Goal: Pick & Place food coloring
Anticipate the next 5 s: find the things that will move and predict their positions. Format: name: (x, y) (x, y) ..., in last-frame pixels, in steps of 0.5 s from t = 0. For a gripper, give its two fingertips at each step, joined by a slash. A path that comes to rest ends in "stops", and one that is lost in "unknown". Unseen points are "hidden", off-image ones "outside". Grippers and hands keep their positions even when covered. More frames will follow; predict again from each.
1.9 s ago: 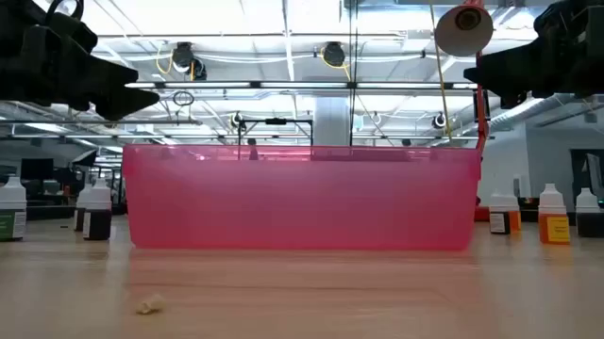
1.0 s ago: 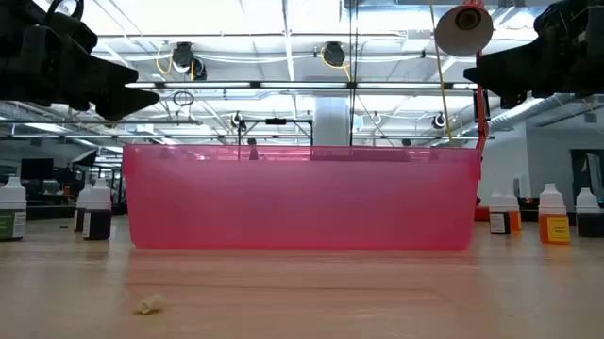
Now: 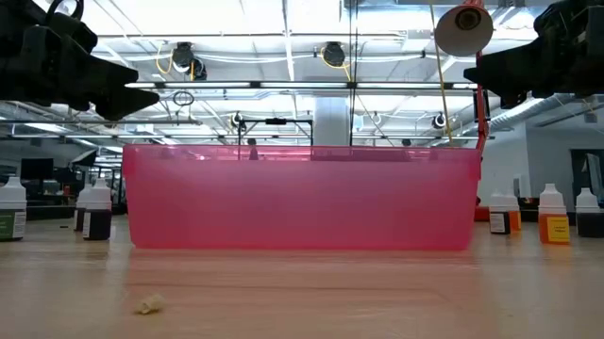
robot's right gripper: (476, 57)/(467, 66) (475, 57)/(467, 66) (475, 57)/(467, 66) (475, 50)/(467, 69) (471, 48)/(465, 65) (488, 90)/(494, 93) (483, 152)/(489, 151) (492, 191)/(503, 187) (490, 209)/(500, 205) (482, 212)/(492, 210) (485, 211)/(488, 210)

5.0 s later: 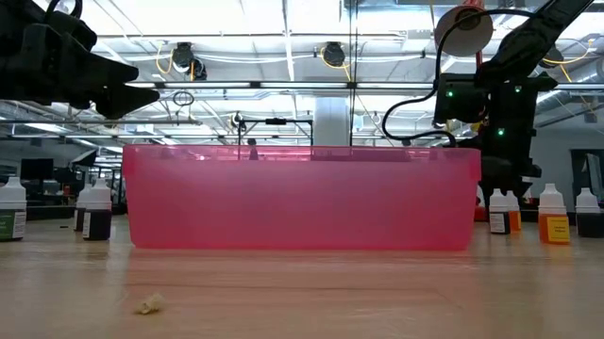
robot's right gripper: (485, 211)/(488, 210) (467, 162)/(469, 163) outside (300, 66)/(300, 70) (333, 194)/(332, 193) (349, 225)/(347, 222) (336, 187)/(335, 185) (385, 83)/(385, 87) (415, 175)/(414, 169) (419, 194)/(417, 188) (418, 193)/(415, 188)

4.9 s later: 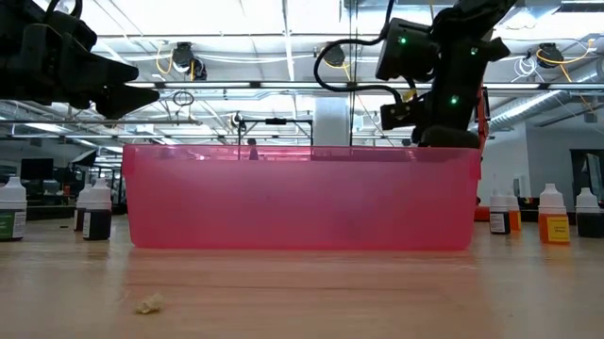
orange food coloring bottle: hidden hidden hidden hidden hidden hidden hidden (371, 78) (343, 75) (332, 141) (362, 204)
robot's right gripper: (417, 193)/(415, 188) (421, 194)/(419, 189) (424, 196)/(421, 190) (436, 208)/(431, 200) (435, 208)/(431, 200) (433, 206)/(432, 203) (429, 201)/(428, 200) (391, 111)/(390, 111) (351, 44)/(351, 45) (320, 122)/(318, 124) (364, 181)/(360, 181)

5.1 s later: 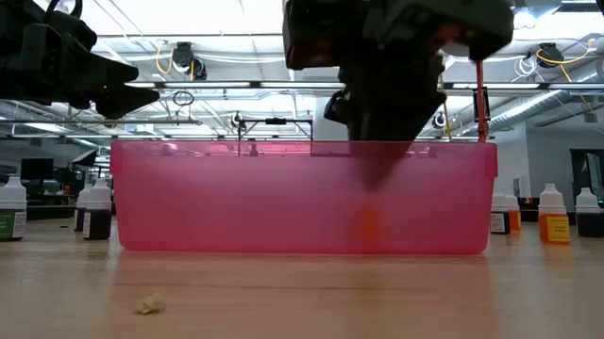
robot's right gripper: (366, 188)/(363, 188) (382, 197)/(372, 197) (443, 100)/(434, 104) (515, 145)/(515, 143) (500, 193)/(503, 191) (514, 193)/(516, 190) (484, 191)/(492, 189) (486, 212)/(493, 207) (489, 212)/(495, 208) (488, 192)/(489, 192) outside

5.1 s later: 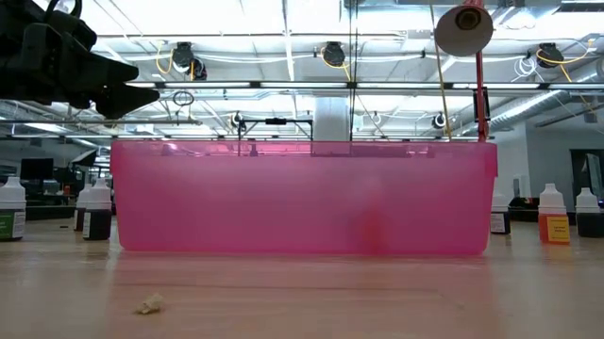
dark food coloring bottle with white label: (499, 213) (499, 213) (499, 213) (499, 213) (499, 213) (499, 213) (499, 213) (499, 213) (498, 213) (419, 83) (360, 24)
robot's right gripper: outside (371, 85)/(368, 86) (397, 181)/(394, 180) (404, 222)/(401, 220) (411, 208)/(401, 206) (440, 95)/(438, 103) (490, 162)/(491, 160) (488, 211)/(491, 208) (488, 213)/(488, 212) (413, 98)/(414, 99) (357, 53)/(357, 55)

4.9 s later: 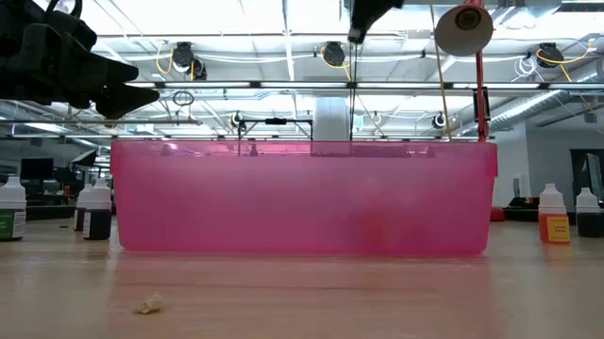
orange food coloring bottle with yellow label: (553, 216) (553, 216) (553, 216) (553, 216) (553, 216) (553, 216) (553, 216) (554, 217) (519, 164) (409, 89) (343, 44)
robot's right gripper: (354, 29)/(355, 32) (382, 163)/(380, 163) (389, 212)/(387, 211) (392, 213)/(388, 210) (431, 103)/(433, 116) (528, 110)/(522, 115) (552, 204)/(545, 202) (550, 229)/(546, 225) (513, 177)/(510, 177) (366, 13)/(367, 18) (341, 123)/(340, 125)

